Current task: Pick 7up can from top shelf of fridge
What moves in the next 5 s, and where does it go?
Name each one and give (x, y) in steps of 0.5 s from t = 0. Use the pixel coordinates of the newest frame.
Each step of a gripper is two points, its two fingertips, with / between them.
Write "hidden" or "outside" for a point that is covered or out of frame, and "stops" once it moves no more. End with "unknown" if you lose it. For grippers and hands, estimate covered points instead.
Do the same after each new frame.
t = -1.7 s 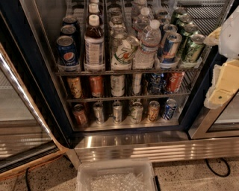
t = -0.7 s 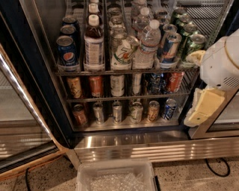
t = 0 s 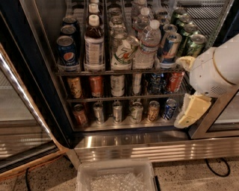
robot gripper with yellow fingers: (176, 126)/(177, 61) (163, 123)/(176, 64) (150, 115)/(173, 62) (141, 108)/(171, 61) (136, 111)/(171, 67) (123, 98)/(166, 65) (111, 87)/(158, 57) (112, 84)/(154, 58) (120, 76)/(142, 63) (125, 71)/(135, 66) (120, 75)/(140, 63)

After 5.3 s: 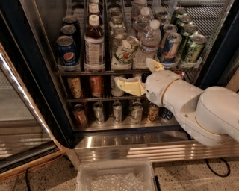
white and green 7up can: (124, 52) (124, 52) (124, 52) (123, 52) (119, 51) (119, 51) (119, 50) (120, 50) stops
clear plastic water bottle: (148, 46) (148, 46) (148, 46) (147, 46) (146, 46) (146, 46) (146, 46) (147, 44) (150, 43) stops
robot gripper with yellow fingers: (115, 79)/(147, 60) (116, 77)/(143, 60) (113, 75)/(139, 59) (109, 72)/(135, 56) (102, 69)/(132, 51) (102, 67)/(132, 50) (102, 65)/(131, 49) (105, 59)/(133, 45) (108, 56)/(132, 44) (110, 55)/(132, 44) (110, 55)/(131, 44)

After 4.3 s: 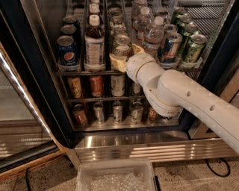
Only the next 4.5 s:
white and green 7up can: (121, 50) (121, 50) (121, 50) (120, 47) (120, 40) (119, 37) (121, 42) (125, 43) (131, 46) (137, 47)
clear plastic water bottle: (151, 43) (150, 43) (149, 43) (149, 43) (150, 42) (150, 42) (146, 43) stops
robot gripper with yellow fingers: (110, 55)/(132, 44) (110, 55)/(132, 44) (110, 55)/(131, 44) (110, 52)/(131, 42) (109, 44)/(131, 34) (108, 40)/(130, 31) (109, 45)/(133, 35) (112, 45)/(138, 36) (118, 47)/(146, 37) (123, 49)/(151, 37)

